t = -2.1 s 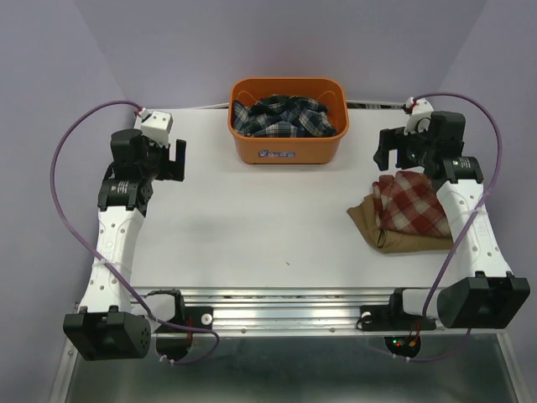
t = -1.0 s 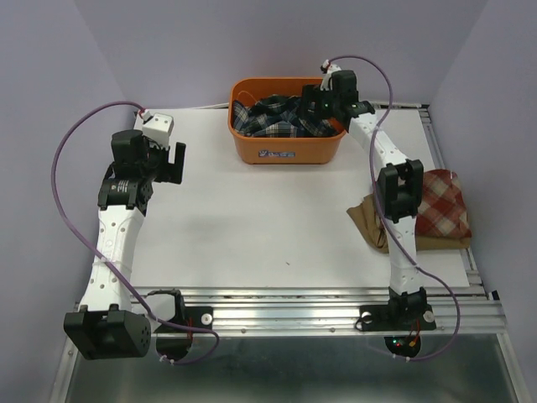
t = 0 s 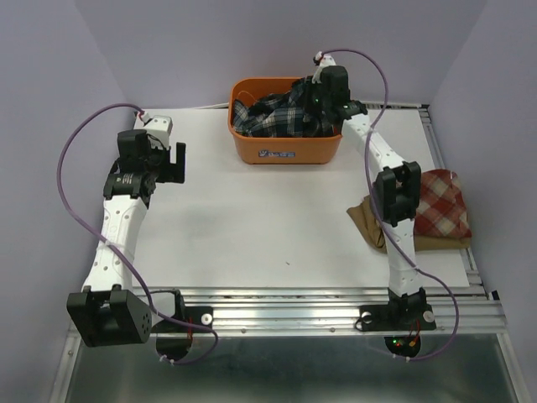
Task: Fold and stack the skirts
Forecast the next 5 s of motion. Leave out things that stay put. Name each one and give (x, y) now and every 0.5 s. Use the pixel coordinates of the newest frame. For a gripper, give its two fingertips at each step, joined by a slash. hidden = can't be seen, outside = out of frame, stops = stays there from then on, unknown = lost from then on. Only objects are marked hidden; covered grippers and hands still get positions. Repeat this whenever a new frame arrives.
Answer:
navy plaid skirt: (286, 113) (296, 87) (298, 90) (309, 164) (312, 241) (306, 243) (305, 241) (305, 240) (307, 232) (309, 221) (310, 212)
robot's left gripper: (152, 165)/(182, 169) (156, 158)/(186, 159) (156, 146)/(186, 147) (156, 141)/(187, 145) (171, 170)/(198, 183) (186, 191)/(208, 209) (192, 192)/(211, 209) (202, 189)/(216, 202) (220, 190)/(220, 190) (230, 204)/(230, 204) (232, 201)/(232, 201)
robot's right gripper: (299, 100)/(300, 99) (321, 10)/(321, 10) outside (336, 61)/(337, 61) (277, 183)/(277, 183) (237, 196)/(249, 174) (287, 223)/(293, 204) (315, 256)/(317, 229) (321, 216)/(321, 216) (321, 174)/(329, 157) (336, 194)/(348, 185)

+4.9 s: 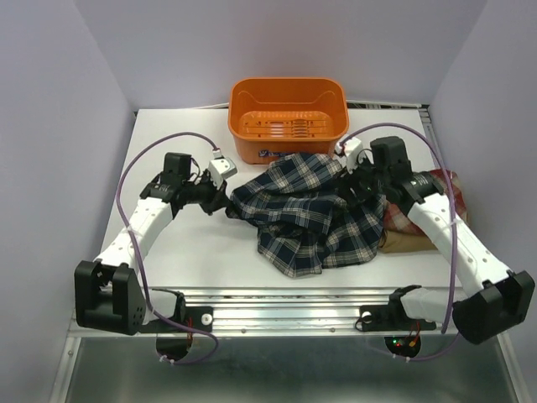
navy plaid skirt: (310, 212) (310, 212) (310, 212) (310, 208) (304, 187) (289, 210) (298, 220) (298, 220) (298, 220) (298, 216) (294, 214)
robot's left gripper: (231, 203)/(231, 203) (226, 193)/(226, 193) (226, 188)/(226, 188) (222, 186)/(222, 186) (199, 147)/(199, 147) (191, 181)/(191, 181) (243, 205)/(249, 224) (302, 235)/(294, 262) (322, 263)/(309, 288) (310, 268)/(310, 270) (289, 207)/(289, 207)
robot's right gripper: (338, 193)/(351, 179) (320, 214)/(334, 213) (311, 221)/(331, 226) (313, 182)/(313, 182) (338, 126)/(338, 125) (350, 173)/(350, 173) (333, 186)/(333, 186) (347, 194)/(347, 194) (346, 200)/(346, 200) (347, 206)/(347, 206) (360, 200)/(375, 194)

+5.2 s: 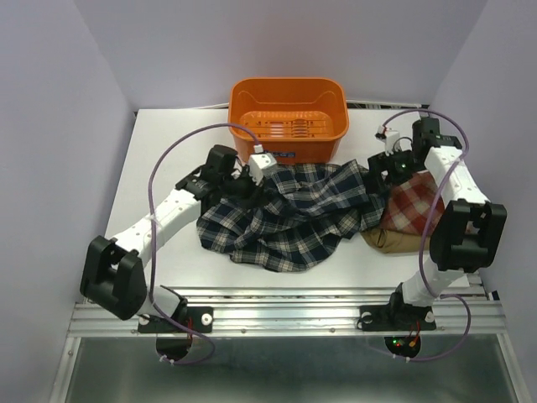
navy plaid skirt: (291, 214) (278, 214) (270, 213) (270, 211) (268, 195) (270, 189) (279, 223) (268, 185) (274, 205) (282, 233) (281, 233)
robot's left gripper: (268, 201)/(269, 201) (238, 200)/(238, 200) (231, 203)/(231, 203) (230, 202)/(231, 202) (203, 155)/(204, 156) (191, 183)/(192, 185) (197, 189)/(198, 190) (193, 138)/(194, 139) (203, 220)/(207, 229) (196, 219)/(202, 239) (203, 217)/(201, 241)
robot's right gripper: (366, 192)/(384, 183) (367, 187)/(379, 177) (333, 201)/(341, 187) (328, 182)/(328, 181) (349, 137)/(349, 137) (375, 130)/(375, 130) (373, 147)/(373, 147) (347, 91)/(347, 91) (365, 221)/(369, 211) (363, 227)/(372, 199) (347, 220)/(356, 208)

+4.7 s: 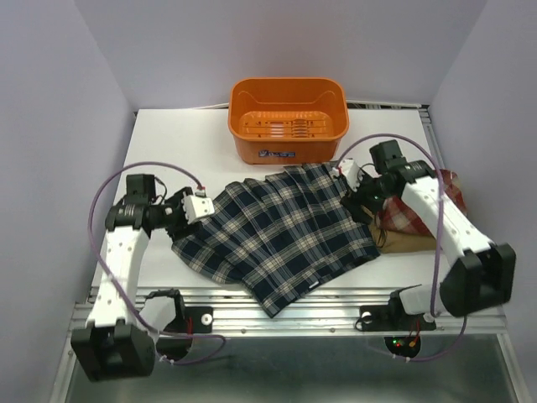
navy plaid skirt: (281, 233) (281, 233) (282, 233) (287, 230) (289, 229) (277, 234) (260, 241) (258, 239) (258, 237) (269, 236) (274, 236)
robot's left gripper: (191, 208)/(197, 229) (222, 234)/(214, 260) (235, 259)/(220, 284) (229, 228)/(225, 257) (227, 222)/(226, 243) (258, 263)/(249, 278) (263, 200)/(267, 227) (199, 188)/(215, 191) (221, 208)/(223, 209) (223, 234)/(223, 234) (228, 229)/(229, 230)
robot's right gripper: (354, 219)/(363, 201) (346, 223)/(356, 212) (347, 224)/(357, 214) (332, 214)/(340, 204) (339, 228)/(348, 219) (332, 224)/(340, 211) (311, 208)/(318, 192) (317, 207)/(328, 193) (323, 219)/(332, 206) (305, 187)/(311, 173) (325, 201)/(329, 186)

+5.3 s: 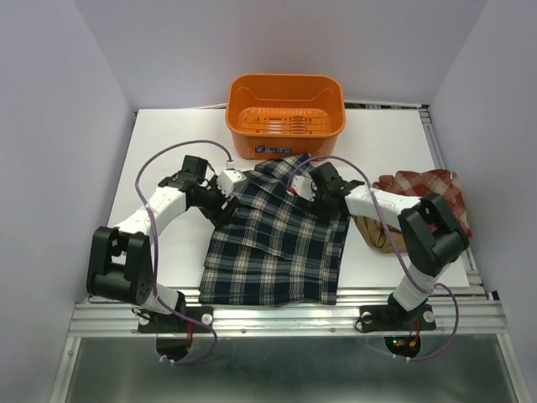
navy plaid skirt: (277, 237) (277, 236) (276, 232) (277, 216) (277, 208) (277, 208) (278, 206) (279, 200) (275, 198) (266, 208) (265, 205)
orange plastic bin: (285, 116) (285, 116) (285, 114) (286, 107) stops
robot's left gripper: (220, 208)/(231, 222) (217, 207)/(224, 222) (237, 237)/(239, 248) (241, 207)/(246, 216) (238, 198)/(247, 213) (221, 254)/(221, 274) (224, 257)/(223, 270) (227, 218)/(227, 218) (211, 220)/(211, 220) (208, 217)/(208, 217) (228, 168)/(228, 168)
robot's right gripper: (331, 209)/(338, 189) (327, 249)/(330, 233) (327, 246)/(331, 235) (326, 220)/(332, 206) (329, 252)/(331, 236) (326, 263)/(327, 249) (323, 252)/(324, 248) (323, 246)/(323, 245) (318, 249)/(318, 248) (316, 266)/(315, 266) (325, 234)/(325, 234)

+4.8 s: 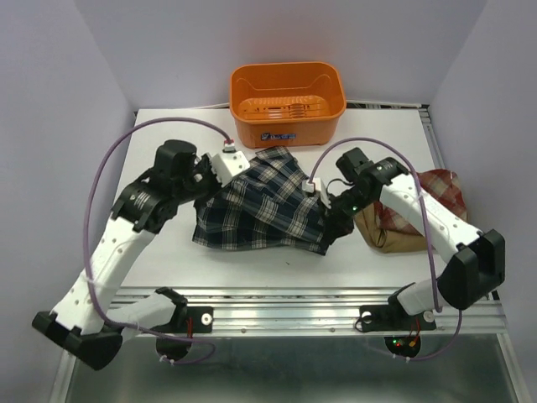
navy plaid skirt: (262, 206) (269, 203) (273, 201) (273, 202) (269, 206) (261, 210) stops
robot's left gripper: (221, 181)/(221, 181) (239, 152)/(239, 152) (236, 130)/(256, 149) (227, 159)/(244, 175) (233, 217)/(236, 220) (211, 184)/(222, 194) (279, 196)/(277, 216) (315, 215)/(311, 229) (320, 234)/(320, 246) (316, 230)/(317, 243) (313, 236)/(314, 250)
robot's right gripper: (323, 241)/(323, 241) (331, 222)/(331, 222) (341, 193)/(348, 187) (326, 182)/(335, 179) (322, 219)/(328, 219) (306, 227)/(315, 227) (314, 223)/(325, 225) (315, 226)/(320, 227) (312, 229)/(316, 230) (310, 233)/(313, 234) (310, 234)/(311, 235)

